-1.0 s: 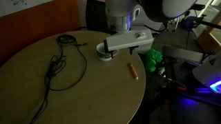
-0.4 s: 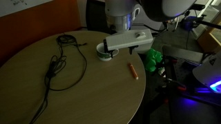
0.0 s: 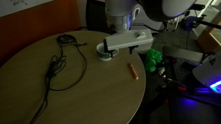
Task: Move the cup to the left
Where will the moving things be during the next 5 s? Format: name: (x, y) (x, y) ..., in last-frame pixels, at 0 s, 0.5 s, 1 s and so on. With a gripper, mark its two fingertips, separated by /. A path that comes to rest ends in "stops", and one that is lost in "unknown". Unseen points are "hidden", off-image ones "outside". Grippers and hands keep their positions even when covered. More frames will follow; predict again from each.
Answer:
white and green cup: (106, 52) (106, 52) (106, 52) (106, 52) (106, 52) (106, 52) (106, 53) (105, 54) (106, 65) (111, 69) (115, 70)
gripper: (129, 53)/(112, 57) (120, 52)/(104, 54) (112, 54)/(98, 56) (114, 51)/(101, 49) (121, 55)/(108, 51) (119, 60)/(110, 56) (113, 58)/(110, 57) (112, 59)/(111, 59) (114, 69)/(113, 68) (123, 75)/(121, 75) (125, 74)/(124, 73)

